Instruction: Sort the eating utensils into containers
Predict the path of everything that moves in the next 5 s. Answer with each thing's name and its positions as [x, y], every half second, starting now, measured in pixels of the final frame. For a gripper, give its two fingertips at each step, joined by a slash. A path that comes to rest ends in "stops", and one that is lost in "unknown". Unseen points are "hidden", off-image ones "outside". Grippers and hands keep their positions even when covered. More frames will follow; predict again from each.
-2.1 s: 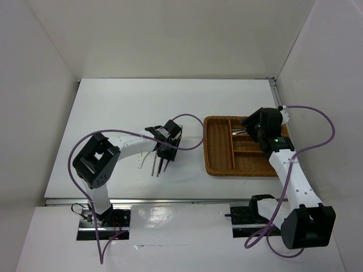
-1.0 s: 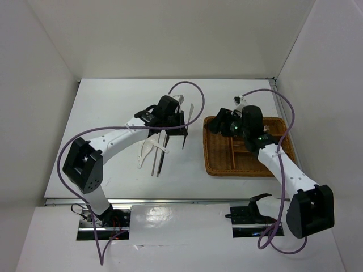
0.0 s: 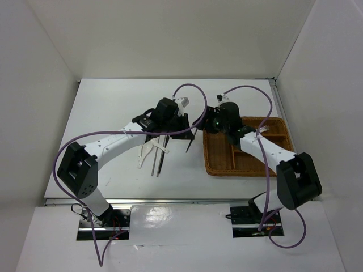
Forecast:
silver knife: [195, 130] [208, 121] [250, 127] [253, 142] [256, 144] [259, 149] stops
robot's left gripper: [192, 137]/[194, 138] [188, 139]/[194, 139] [171, 131]/[179, 130] [168, 130]/[177, 129] [166, 128]/[174, 127] [167, 130]/[175, 129] [162, 134]/[171, 133] [163, 139]/[170, 139] [164, 143]/[170, 143] [165, 145]/[171, 145] [164, 147]/[169, 148]
robot's right gripper: [193, 123]/[201, 125] [208, 115]/[208, 115] [259, 121]/[259, 121] [264, 142]/[264, 142] [268, 146]/[268, 146] [269, 143]/[270, 147] [256, 121]/[262, 132] [242, 116]/[251, 126] [240, 119]/[248, 129] stops

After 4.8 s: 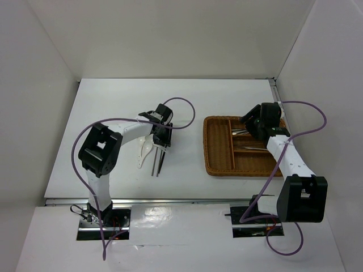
black knife: [163, 154] [164, 154] [165, 154] [170, 153] [181, 138] [189, 130] [191, 126] [234, 129] [256, 138] [256, 144] [255, 146]
robot's left gripper: [164, 145]/[170, 146] [164, 150]/[169, 151] [163, 154]/[166, 155] [168, 155]/[170, 156] [181, 136]/[183, 136] [190, 129]/[191, 129] [191, 128]/[192, 127] [176, 123]/[186, 121] [163, 129]/[173, 127] [163, 129]/[173, 127] [161, 132]/[171, 130]
robot's right gripper: [240, 119]/[248, 129] [241, 119]/[249, 129] [241, 119]/[249, 129] [236, 121]/[246, 129] [209, 130]/[219, 133] [188, 141]/[201, 139] [189, 133]/[191, 133] [222, 129]/[224, 130] [252, 137]/[253, 139] [252, 143]/[252, 145] [249, 130]/[252, 140]

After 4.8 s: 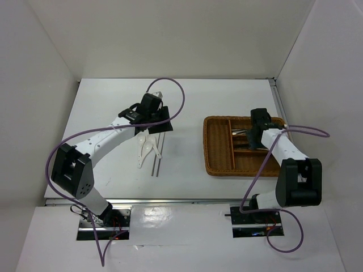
white soup spoon: [154, 145] [154, 145] [154, 145] [154, 145] [154, 145] [155, 145] [156, 143] [162, 134] [177, 135] [184, 136] [202, 132]
robot's left gripper: [162, 131]/[172, 129] [158, 136]/[167, 136] [159, 143]/[167, 143] [155, 146]/[163, 146] [154, 150]/[160, 149] [154, 152]/[159, 151] [154, 151]/[157, 151] [161, 139]/[164, 139] [175, 143]/[178, 144] [184, 142]/[186, 143] [184, 141]/[187, 141]
robot's right gripper: [250, 138]/[252, 146] [245, 120]/[251, 130] [238, 122]/[245, 132] [237, 122]/[244, 132] [237, 126]/[244, 135] [237, 125]/[244, 135] [233, 123]/[240, 132] [203, 127]/[211, 131] [186, 125]/[195, 128] [185, 126]/[192, 128] [192, 127]/[194, 127]

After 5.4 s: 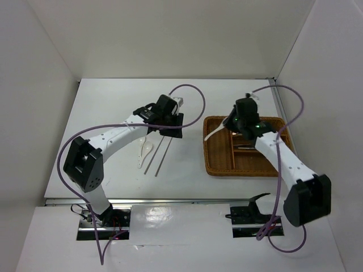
white soup spoon: [219, 128] [252, 151] [254, 163] [255, 165] stops
white soup spoon: [141, 144] [141, 144] [141, 144] [141, 144] [141, 144] [141, 144] [142, 144] [143, 142] [147, 135] [154, 128] [160, 124]
robot's left gripper: [174, 135]/[182, 136] [153, 127]/[162, 127] [144, 126]/[153, 126] [139, 131]/[148, 130] [129, 136]/[137, 134] [133, 137]/[139, 135] [135, 140]/[140, 138] [139, 136]/[140, 135] [142, 122]/[142, 122] [151, 122]/[152, 122] [158, 119]/[158, 119]
robot's right gripper: [224, 122]/[226, 123] [266, 147]/[268, 149] [265, 164]/[266, 166] [262, 159]/[265, 162] [255, 148]/[262, 156] [245, 133]/[252, 141] [237, 127]/[244, 134] [205, 121]/[214, 125] [174, 124]/[181, 124] [155, 129]/[164, 127] [155, 130]/[161, 129]

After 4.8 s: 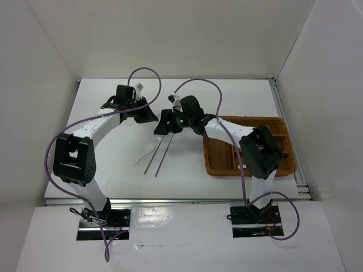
white soup spoon: [159, 125] [168, 122] [201, 113] [246, 140] [255, 158] [252, 160] stops
white soup spoon: [146, 152] [146, 152] [146, 152] [146, 152] [146, 152] [146, 152] [146, 152] [146, 152] [146, 152] [147, 151] [155, 146]
robot's left gripper: [157, 119]/[157, 119] [157, 119]/[158, 118] [147, 115]/[152, 113] [142, 120]/[147, 118] [141, 122]/[146, 120] [139, 127]/[145, 124] [139, 128]/[145, 127] [146, 138]/[151, 138] [144, 144]/[149, 144] [149, 145]/[152, 145] [153, 139]/[154, 139]
robot's right gripper: [154, 133]/[163, 131] [161, 131]/[161, 131] [199, 119]/[199, 119] [243, 142]/[243, 142] [252, 159]/[252, 159] [250, 160]/[251, 163] [246, 149]/[248, 155] [231, 134]/[235, 140] [230, 133]/[235, 139] [230, 132]/[235, 138] [213, 127]/[220, 131]

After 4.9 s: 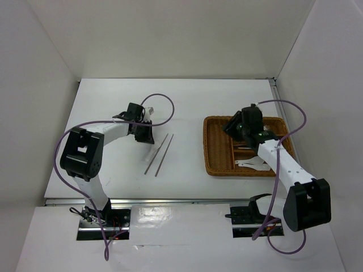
white soup spoon: [153, 150] [166, 133] [174, 129] [176, 128] [193, 118] [241, 135] [252, 157] [252, 160] stops
robot's left gripper: [153, 142]/[153, 142] [162, 123]/[163, 123] [172, 123]/[173, 123] [171, 122]/[172, 122] [167, 120]/[173, 118] [153, 124]/[160, 122] [152, 126]/[159, 124] [151, 130]/[158, 128] [151, 133]/[157, 132] [154, 145]/[161, 146] [152, 149]/[159, 151]
robot's right gripper: [221, 128]/[227, 132] [181, 131]/[190, 133] [170, 130]/[180, 131] [173, 133]/[175, 133] [189, 125]/[189, 125] [244, 136]/[244, 136] [251, 157]/[251, 157] [251, 158]/[251, 161] [244, 141]/[247, 147] [233, 131]/[239, 137] [233, 130]/[239, 138]

